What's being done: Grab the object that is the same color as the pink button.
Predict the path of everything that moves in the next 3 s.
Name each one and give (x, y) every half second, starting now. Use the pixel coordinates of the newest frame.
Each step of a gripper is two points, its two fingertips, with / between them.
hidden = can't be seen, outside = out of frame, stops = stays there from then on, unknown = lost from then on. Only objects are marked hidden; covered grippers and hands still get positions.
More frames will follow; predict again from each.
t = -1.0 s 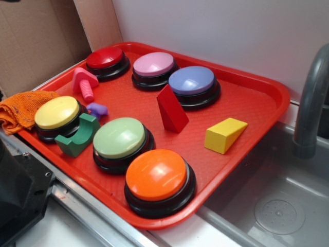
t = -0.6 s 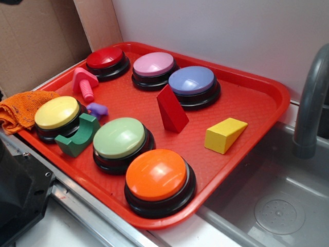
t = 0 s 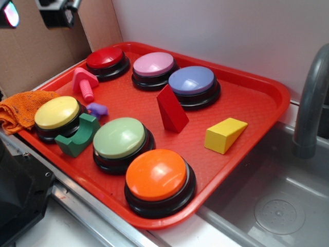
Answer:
pink toy screw: (85, 83) (85, 83) (85, 83) (84, 80) (80, 64) (75, 49) (72, 39)
robot's right gripper: (16, 27)/(59, 27) (42, 61)/(82, 55) (58, 85)/(92, 76) (73, 96)/(104, 86) (81, 94)/(100, 89) (76, 84)/(94, 81) (74, 28)/(93, 29)

